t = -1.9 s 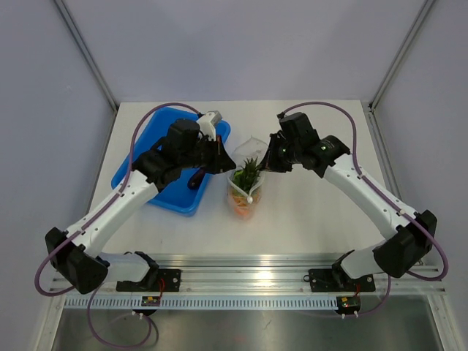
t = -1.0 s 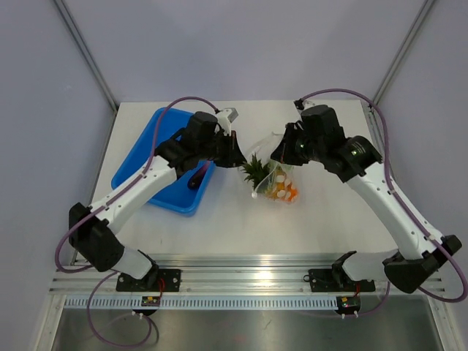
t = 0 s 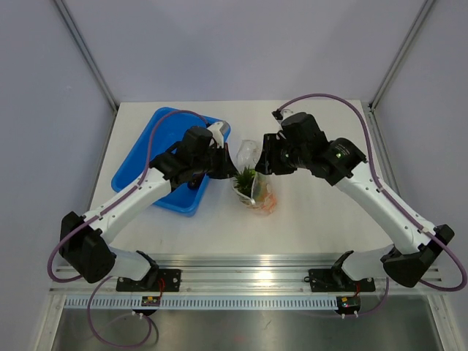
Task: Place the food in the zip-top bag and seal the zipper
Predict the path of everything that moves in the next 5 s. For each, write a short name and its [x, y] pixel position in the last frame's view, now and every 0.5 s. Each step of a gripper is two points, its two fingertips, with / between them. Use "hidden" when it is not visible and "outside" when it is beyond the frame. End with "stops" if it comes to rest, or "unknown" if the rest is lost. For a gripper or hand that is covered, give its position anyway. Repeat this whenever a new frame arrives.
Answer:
clear zip-top bag with white dots: [253, 179] [254, 179] [257, 177] [254, 175] [253, 176] [254, 179] [254, 179] [255, 179] [271, 174] [255, 178] [253, 177]
toy pineapple: [252, 188] [255, 189] [255, 182] [254, 179] [254, 182] [253, 183] [253, 182] [254, 182] [273, 174] [257, 179] [256, 179]
toy orange: [267, 203] [268, 204] [267, 200] [264, 206] [263, 208] [265, 211] [265, 212] [265, 213] [294, 198] [268, 212] [267, 213]
green toy watermelon: [259, 184] hidden [252, 174] hidden hidden hidden hidden hidden hidden [262, 173] [259, 174]
robot's left gripper: [238, 173]/[238, 173] [239, 172]/[239, 172] [240, 172]/[240, 172] [243, 172]/[243, 172] [242, 171]/[242, 171] [240, 170]/[240, 170] [240, 172]/[240, 172] [238, 171]/[238, 171] [217, 149]/[232, 153] [182, 164]/[201, 161] [185, 185]/[203, 186]
robot's right gripper: [257, 168]/[267, 167] [242, 181]/[243, 181] [251, 171]/[251, 171] [254, 155]/[255, 155] [251, 165]/[252, 165] [247, 167]/[248, 167] [249, 140]/[265, 139] [267, 160]/[267, 160] [282, 152]/[282, 152] [277, 158]/[277, 158] [268, 158]/[268, 158]

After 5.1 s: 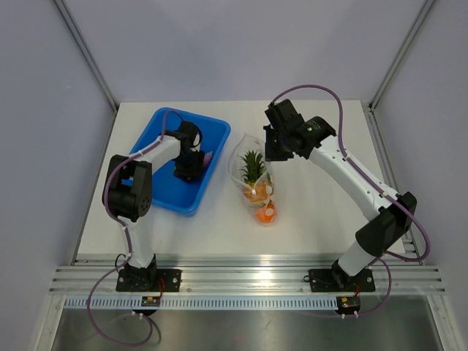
clear zip-top bag with white dots: [253, 176] [254, 177] [256, 178] [257, 180] [259, 182] [264, 183] [263, 186] [264, 182] [269, 171] [266, 180] [265, 180]
purple toy eggplant: [200, 166] [200, 142] [215, 132] [240, 137] [250, 146] [262, 162] [252, 187] [255, 185] [266, 176] [277, 184] [279, 184]
toy pineapple: [255, 178] [256, 179] [257, 179] [258, 181] [261, 183] [264, 187] [267, 187] [269, 183] [269, 175] [259, 187] [262, 184]
toy orange: [266, 213] [266, 213] [267, 215] [267, 216] [269, 217] [275, 217] [279, 218] [281, 215] [280, 203] [267, 210] [269, 213]
green toy watermelon: [258, 174] [259, 174] [259, 174] [260, 175] [262, 176] [265, 178] hidden hidden [262, 169] [239, 182] [246, 182]
robot's left gripper: [186, 180]/[198, 181] [181, 153]/[195, 154] [207, 155]/[220, 156] [236, 166]/[247, 163] [243, 172]/[254, 169] [244, 180]/[263, 177] [228, 167]/[246, 166] [233, 176]/[234, 177] [257, 152]/[257, 152] [265, 173]/[265, 173] [257, 169]/[257, 169]
robot's right gripper: [268, 158]/[268, 158] [269, 160]/[269, 160] [269, 161]/[269, 161] [270, 162]/[270, 162] [272, 163]/[272, 163] [273, 164]/[273, 164] [271, 166]/[271, 166] [272, 170]/[272, 170] [287, 121]/[287, 121] [277, 155]/[291, 154] [292, 169]/[306, 163]

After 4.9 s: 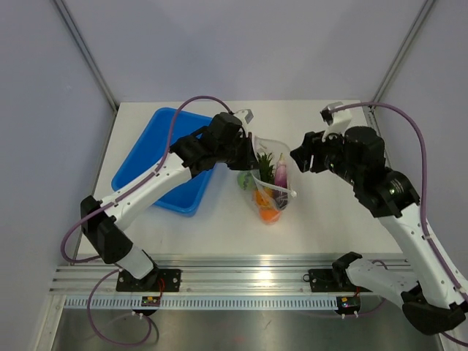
clear zip-top bag with white dots: [266, 178] [261, 183] [262, 184] [261, 184] [260, 186] [259, 189] [257, 191] [259, 196] [259, 197] [257, 197] [261, 196]
purple toy eggplant: [280, 184] [276, 185] [276, 186] [276, 186] [276, 186] [272, 185] [269, 186] [273, 193] [273, 194] [273, 192] [277, 191]
toy pineapple: [263, 183] [259, 187] [259, 188] [259, 188] [257, 190] [259, 194] [257, 195] [255, 199] [255, 199] [253, 198] [258, 199]
toy orange: [269, 212] [267, 216] [266, 216] [266, 216] [268, 219] [272, 219] [276, 213] [281, 214] [280, 215] [281, 210] [285, 209]
green toy watermelon: [248, 180] [239, 186] [240, 186] [239, 186] [238, 191] [239, 196] [238, 199] [242, 202] stops
robot's left gripper: [259, 166]/[259, 166] [255, 170]/[255, 170] [255, 170]/[255, 170] [255, 170]/[255, 170] [254, 171]/[254, 171] [234, 167]/[256, 173] [261, 155]/[269, 176] [281, 171]/[283, 186] [285, 178]/[286, 186] [286, 186]/[286, 188] [284, 187]/[284, 189]
robot's right gripper: [291, 152]/[306, 148] [290, 188]/[303, 179] [289, 195]/[299, 189] [287, 192]/[293, 189] [289, 192]/[289, 192] [287, 182]/[287, 182] [286, 180]/[286, 180] [284, 183]/[284, 183] [284, 184]/[284, 184] [285, 185]/[285, 185] [291, 181]/[291, 181]

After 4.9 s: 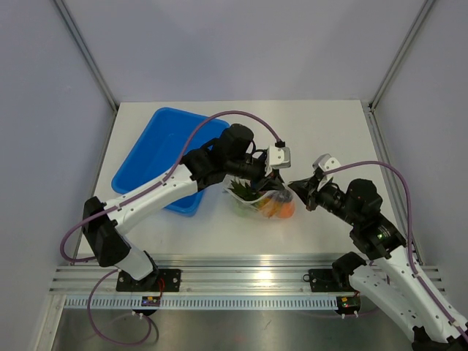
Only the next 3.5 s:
clear zip-top bag with white dots: [260, 196] [268, 199] [267, 196] [259, 192] [257, 164] [268, 130] [281, 184] [284, 197]
purple toy eggplant: [276, 192] [280, 190] [276, 190] [269, 187] [268, 171] [281, 141] [288, 195] [290, 208]
toy pineapple: [257, 198] [266, 202] [267, 201] [259, 195] [254, 164] [263, 130] [276, 179] [279, 192]
toy orange: [284, 209] [288, 210] [289, 205] [278, 204] [260, 186] [268, 142] [288, 164] [292, 169]
green toy watermelon: [244, 205] [247, 205] [246, 205] [239, 198] [240, 155] [251, 116] [257, 166] [259, 178]
robot's left gripper: [285, 187]/[285, 189] [266, 187]/[266, 188] [223, 184]/[224, 186] [214, 186]/[215, 187] [249, 130]/[250, 131] [267, 93]/[268, 95] [228, 143]/[244, 157] [175, 156]/[201, 163]
robot's right gripper: [290, 182]/[290, 182] [303, 179]/[303, 179] [308, 176]/[308, 176] [312, 172]/[312, 172] [314, 121]/[314, 121] [338, 94]/[338, 94] [315, 126]/[343, 126] [315, 154]/[341, 161]

